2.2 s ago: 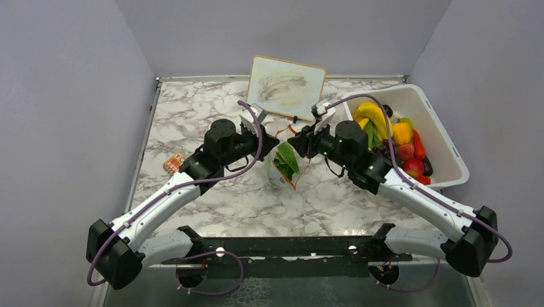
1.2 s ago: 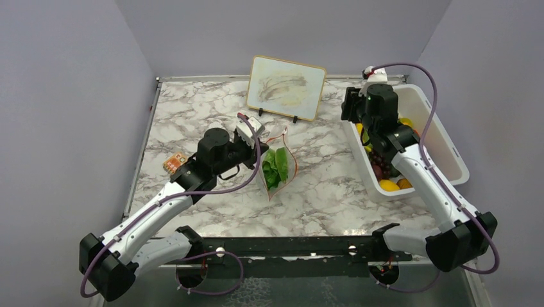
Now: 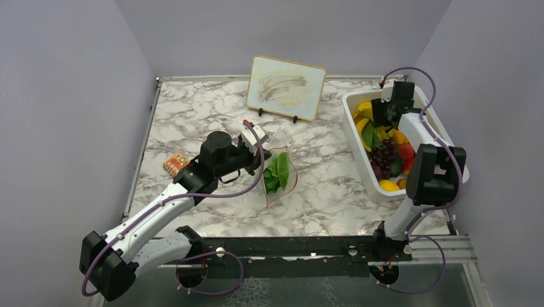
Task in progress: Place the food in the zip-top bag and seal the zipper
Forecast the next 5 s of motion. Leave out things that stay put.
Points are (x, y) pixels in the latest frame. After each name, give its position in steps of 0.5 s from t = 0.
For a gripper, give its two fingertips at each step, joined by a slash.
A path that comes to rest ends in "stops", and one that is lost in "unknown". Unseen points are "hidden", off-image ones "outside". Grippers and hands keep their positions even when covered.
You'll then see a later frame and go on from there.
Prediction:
clear zip-top bag with red zipper: (279, 173) (274, 171) (271, 169) (269, 167) (267, 165) (272, 159) (278, 157) (282, 158) (289, 158) (290, 156) (294, 152)
green lettuce: (276, 173) (272, 171) (268, 169) (266, 169) (264, 168) (271, 163) (278, 162) (281, 164) (286, 164) (287, 161) (290, 159)
yellow banana bunch: (372, 119) (373, 118) (368, 117) (357, 118) (346, 119) (326, 139) (307, 154) (299, 159) (300, 161) (307, 157) (310, 154)
robot's left gripper: (271, 154)/(271, 154) (270, 154)/(270, 154) (264, 149)/(264, 149) (261, 148)/(261, 148) (260, 144)/(260, 144) (268, 131)/(268, 131) (275, 128)/(275, 128) (281, 129)/(281, 129) (289, 129)/(289, 129) (291, 134)/(291, 134) (293, 137)/(293, 137)
robot's right gripper: (377, 122)/(391, 120) (380, 121)/(386, 120) (383, 113)/(390, 112) (387, 107)/(394, 106) (361, 112)/(367, 111) (332, 141)/(336, 138) (306, 158)/(308, 155) (301, 163)/(304, 163) (306, 165)/(309, 166) (314, 159)/(319, 160) (316, 156)/(323, 157)

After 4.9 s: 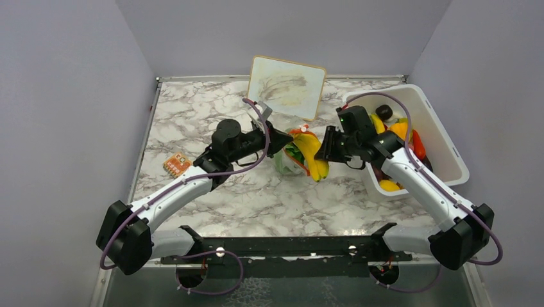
clear zip-top bag with red zipper: (294, 153) (292, 151) (288, 149) (287, 150) (291, 156) (294, 162) (292, 160) (290, 158) (285, 158) (275, 160) (272, 156)
green lettuce: (290, 159) (290, 159) (285, 159) (283, 161) (287, 168) (291, 174) (289, 171) (287, 168) (281, 168) (271, 168) (269, 164)
yellow banana bunch: (310, 154) (310, 149) (304, 141) (300, 140) (298, 149) (298, 157) (296, 153) (295, 149) (291, 146) (284, 147) (277, 147)
robot's right gripper: (316, 157)/(323, 158) (315, 149)/(322, 149) (313, 141)/(319, 138) (298, 137)/(305, 135) (293, 143)/(303, 139) (298, 156)/(309, 148) (297, 158)/(312, 148) (298, 157)/(313, 149) (303, 153)/(309, 150) (303, 145)/(304, 144) (298, 144)/(299, 143)

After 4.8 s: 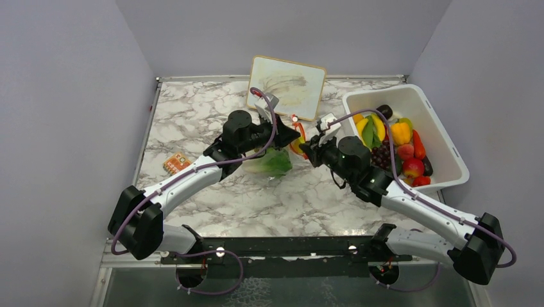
clear zip-top bag with red zipper: (274, 154) (269, 160) (263, 163) (262, 164) (262, 166) (270, 168) (301, 170) (296, 163) (294, 163) (292, 165) (291, 167)
green lettuce: (269, 163) (268, 166) (262, 168) (261, 170) (261, 174) (270, 177) (305, 179) (295, 170) (294, 170) (291, 173) (290, 175)
yellow banana bunch: (281, 146) (270, 149) (260, 150) (257, 151) (256, 152) (261, 156) (292, 162) (296, 152) stops
robot's left gripper: (300, 133)/(300, 133) (303, 139)/(303, 139) (304, 137)/(304, 137) (305, 139)/(305, 139) (306, 140)/(306, 140) (306, 141)/(306, 141) (303, 141)/(303, 141) (301, 134)/(301, 134) (284, 133)/(284, 133) (284, 147)/(284, 147) (284, 149)/(284, 149)
robot's right gripper: (300, 144)/(302, 143) (299, 149)/(300, 147) (288, 146)/(289, 145) (286, 146)/(287, 144) (283, 148)/(284, 146) (277, 152)/(279, 145) (296, 151)/(304, 141) (304, 127)/(316, 122) (324, 99)/(338, 95) (365, 98)/(380, 96) (374, 109)/(391, 105)

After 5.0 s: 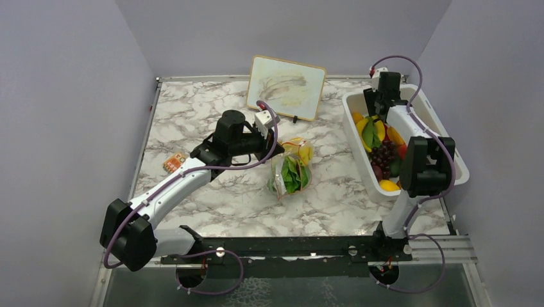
clear zip-top bag with red zipper: (291, 167) (289, 167) (288, 166) (287, 165) (287, 164) (286, 161) (286, 158) stops
green lettuce: (290, 175) (288, 174) (288, 173) (287, 172) (287, 171) (286, 168) stops
yellow banana bunch: (298, 153) (297, 153) (296, 152) (295, 151) (294, 149) (291, 147) (288, 144) stops
dark purple round fruit: hidden hidden hidden hidden hidden hidden (298, 130) (294, 136) (289, 145) (287, 152) (286, 150)
robot's left gripper: (284, 149)/(284, 149) (284, 147)/(284, 147) (282, 145)/(282, 145) (282, 145)/(282, 145) (279, 143)/(279, 143) (274, 137)/(274, 137) (277, 129)/(277, 129) (279, 128)/(279, 128) (282, 128)/(282, 128) stops
robot's right gripper: (374, 109)/(391, 105) (373, 112)/(390, 106) (378, 114)/(391, 109) (380, 109)/(394, 105) (379, 97)/(394, 97) (344, 95)/(358, 95) (298, 129)/(309, 123) (285, 145)/(294, 136) (282, 151)/(292, 142) (286, 155)/(297, 146) (280, 151)/(291, 143)

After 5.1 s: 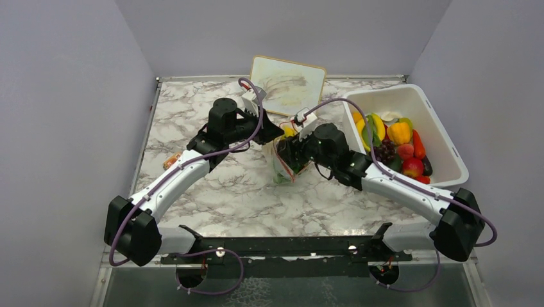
clear zip-top bag with red zipper: (287, 155) (288, 154) (285, 154) (279, 155) (273, 160) stops
green lettuce: (287, 165) (287, 164) (285, 164) (280, 164) (271, 168) stops
yellow banana bunch: (286, 140) (287, 139) (285, 139) (280, 141) (276, 145) stops
dark purple round fruit: (286, 149) (285, 151) (281, 154) (276, 157) (282, 166) (284, 167) (283, 168) stops
single yellow banana: (363, 134) (363, 134) hidden hidden (363, 134) (363, 134) (363, 134) (363, 133) (365, 131) (367, 128) (356, 125)
robot's left gripper: (284, 131)/(284, 131) (284, 131)/(284, 131) (280, 130)/(280, 130) (275, 131)/(275, 131) (271, 136)/(271, 136) stops
robot's right gripper: (280, 152)/(291, 144) (279, 153)/(293, 144) (277, 148)/(298, 134) (292, 108)/(318, 95) (351, 94)/(361, 95) (365, 106)/(373, 113) (366, 113)/(373, 122) (362, 120)/(368, 129) (364, 120)/(367, 125) (372, 108)/(375, 113) (375, 101)/(379, 104)

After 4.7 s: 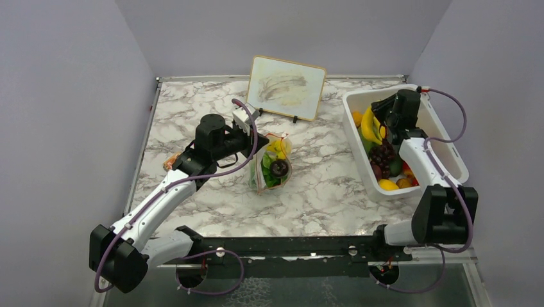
dark purple round fruit: (279, 168) (280, 167) (281, 166) hidden hidden hidden hidden (281, 177) (279, 179) (277, 180) (273, 179)
single yellow banana: (369, 126) (348, 125) (326, 125) (298, 145) (272, 171) (266, 175) (264, 173) (266, 166) (269, 159) (271, 156) (275, 151)
robot's right gripper: (375, 104)/(378, 109) (367, 94)/(371, 96) (327, 100)/(330, 98) (295, 143)/(294, 137) (268, 176)/(265, 170) (263, 183)/(259, 177) (260, 184)/(255, 176) (260, 175)/(256, 165) (260, 166)/(257, 159) (264, 163)/(263, 157) (266, 152)/(266, 145)

